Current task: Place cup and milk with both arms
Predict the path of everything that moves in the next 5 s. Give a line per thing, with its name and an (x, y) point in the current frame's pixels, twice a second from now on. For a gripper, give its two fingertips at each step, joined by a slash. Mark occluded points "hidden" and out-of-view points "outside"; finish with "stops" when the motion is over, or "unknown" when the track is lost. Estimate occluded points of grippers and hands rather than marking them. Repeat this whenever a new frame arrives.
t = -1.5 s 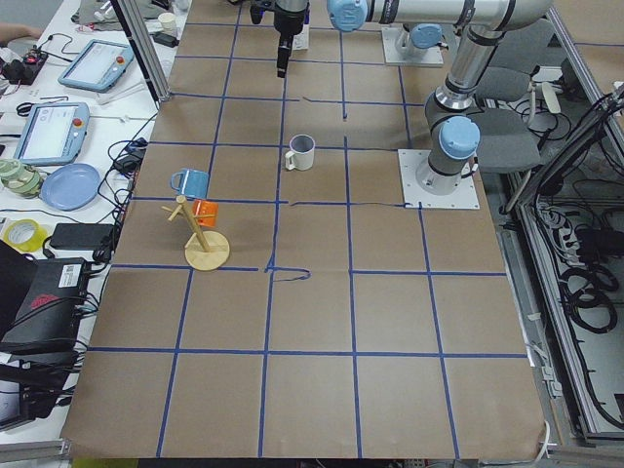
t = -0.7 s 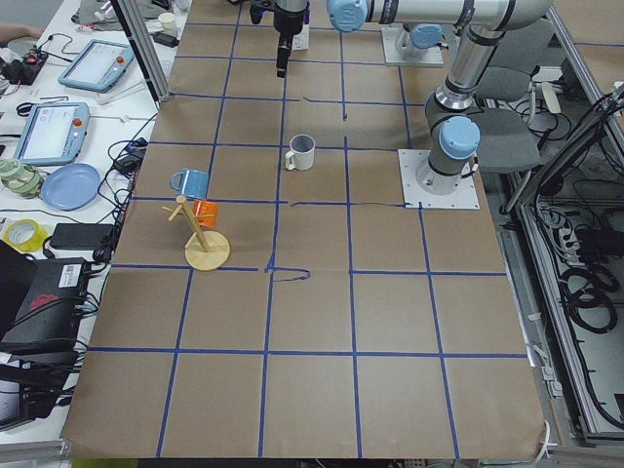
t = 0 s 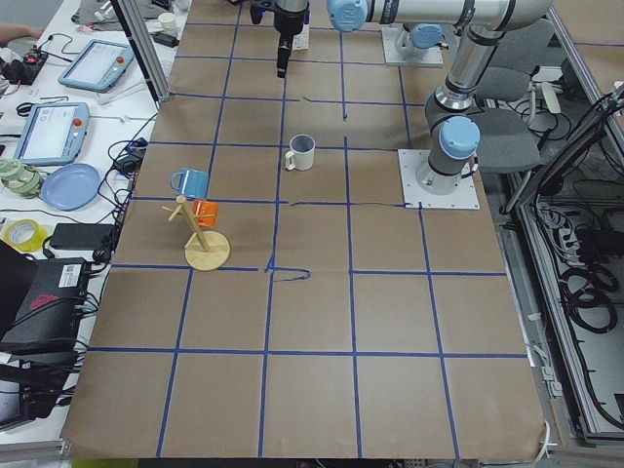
white mug: (301, 153) (301, 153) (301, 153) (301, 153) (301, 153) (301, 153) (295, 145) (280, 128) (266, 111) (260, 104) (255, 97)
robot's left gripper: (281, 78)/(285, 59) (283, 80)/(286, 61) (284, 83)/(287, 63) (283, 87)/(286, 67) (281, 142)/(285, 119) (295, 162)/(297, 140) (298, 168)/(299, 151) (294, 151)/(294, 150) (271, 118)/(271, 117) (251, 97)/(251, 96) (250, 93)/(250, 92)

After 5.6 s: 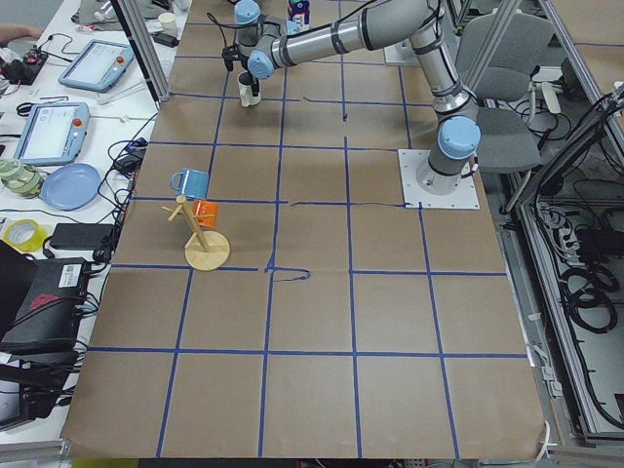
blue and white milk carton: (299, 24) (299, 24) (299, 24) (299, 24) (299, 24) (299, 24) (299, 24) (295, 20) (279, 19) (261, 37) (256, 46)
robot's left gripper: (256, 94)/(255, 89) (246, 95)/(245, 79) (257, 85)/(260, 65) (273, 75)/(276, 55) (277, 73)/(280, 54) (278, 73)/(281, 53) (277, 73)/(280, 53) stops
robot's right gripper: outside outside outside outside outside (301, 10)/outside (303, 10)/(301, 2) (301, 7)/(300, 2) (282, 1)/outside (264, 20)/(265, 15) (257, 37)/(260, 32)

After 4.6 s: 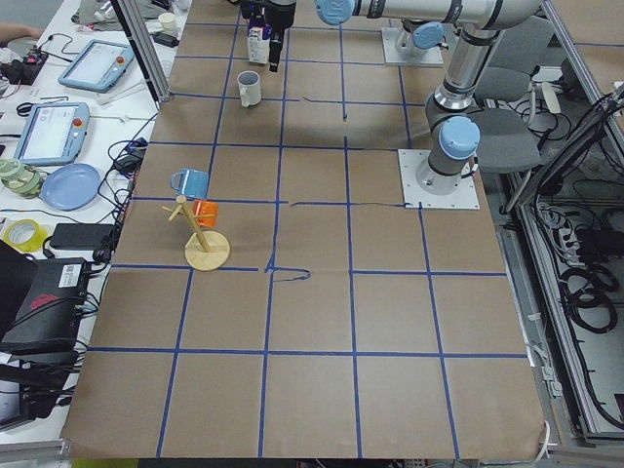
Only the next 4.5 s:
blue and white milk carton: (258, 40) (255, 47) (252, 55) stops
robot's right gripper: (262, 23)/(264, 19) (256, 39)/(259, 35) (253, 45)/(256, 40) (253, 44)/(257, 36) (264, 14)/(269, 2) outside stops

